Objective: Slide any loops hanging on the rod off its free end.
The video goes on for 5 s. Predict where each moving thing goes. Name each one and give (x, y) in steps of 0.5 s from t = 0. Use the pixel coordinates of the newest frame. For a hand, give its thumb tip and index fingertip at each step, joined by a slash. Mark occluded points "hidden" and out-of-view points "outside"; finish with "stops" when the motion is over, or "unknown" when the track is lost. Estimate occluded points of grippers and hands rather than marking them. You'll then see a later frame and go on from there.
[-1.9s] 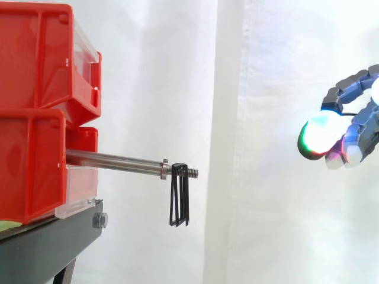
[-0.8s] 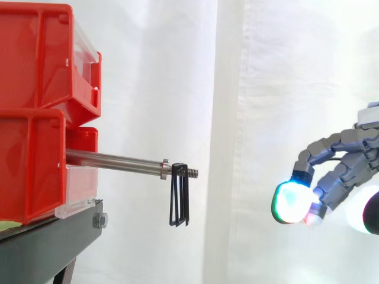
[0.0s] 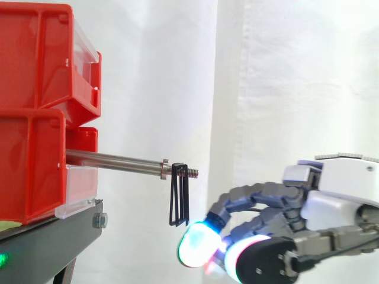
robot hand with glowing fingertips: (230, 266)/(190, 257) (197, 243)/(160, 242) (192, 234)/(153, 233) (188, 225)/(146, 225) (187, 218)/(146, 229) (178, 207)/(139, 222) (172, 199)/(134, 222) (177, 198)/(135, 237) (183, 202)/(139, 253) (195, 224)/(155, 269) (192, 217)/(150, 257)

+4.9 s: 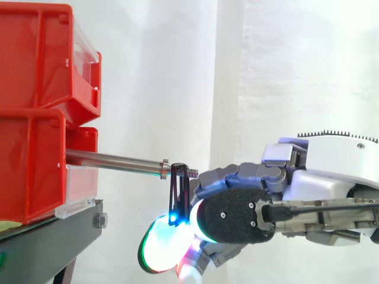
black rectangular loop: (176, 194) (176, 193) (176, 193) (181, 193) (187, 191) (192, 190) (216, 195) (247, 203) (267, 193) (287, 183) (293, 178)
black rectangular loop: (179, 195) (179, 193) (179, 193) (184, 194) (190, 193) (195, 191) (218, 196) (250, 203) (269, 193) (289, 183) (295, 176)
black rectangular loop: (182, 195) (181, 194) (182, 194) (187, 194) (194, 193) (199, 192) (222, 197) (252, 213) (265, 226) (278, 240) hidden
black rectangular loop: (186, 195) (185, 194) (185, 194) (192, 194) (200, 194) (205, 193) (228, 198) (262, 219) (287, 245) (312, 271) hidden
robot hand with glowing fingertips: (194, 221)/(152, 262) (185, 203)/(141, 235) (185, 201)/(139, 221) (197, 215)/(153, 228) (202, 215)/(166, 232) (206, 213)/(170, 233) (230, 216)/(195, 242) (262, 214)/(234, 249) (275, 189)/(255, 228) (289, 165)/(276, 208) (295, 157)/(281, 200)

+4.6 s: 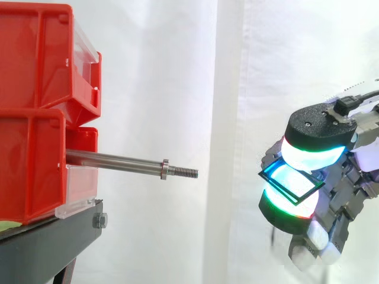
black rectangular loop: (291, 181) (294, 177) (296, 173) (299, 169) (300, 167) (302, 165) (301, 166) (303, 164) (296, 125) (294, 110) (296, 118)
black rectangular loop: (293, 180) (295, 175) (298, 170) (300, 167) (301, 165) (303, 163) (303, 161) (305, 161) (297, 124) (296, 110) (298, 118)
robot hand with glowing fingertips: (291, 160)/(280, 204) (296, 156)/(281, 199) (300, 153)/(283, 194) (303, 150)/(284, 189) (304, 149)/(285, 186) (304, 147)/(286, 183) (305, 145)/(285, 179) (308, 141)/(285, 171) (300, 104)/(281, 137) (296, 88)/(280, 123) (297, 96)/(281, 130)

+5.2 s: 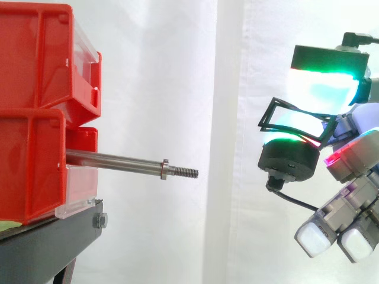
black rectangular loop: (297, 122) (294, 137) (290, 152) (291, 148) (289, 143) (286, 136) (284, 133) (284, 132) (283, 127) stops
robot hand with glowing fingertips: (298, 101)/(281, 135) (295, 116)/(276, 148) (292, 131)/(271, 160) (294, 129)/(272, 157) (293, 124)/(270, 152) (289, 117)/(266, 146) (288, 113)/(264, 142) stops

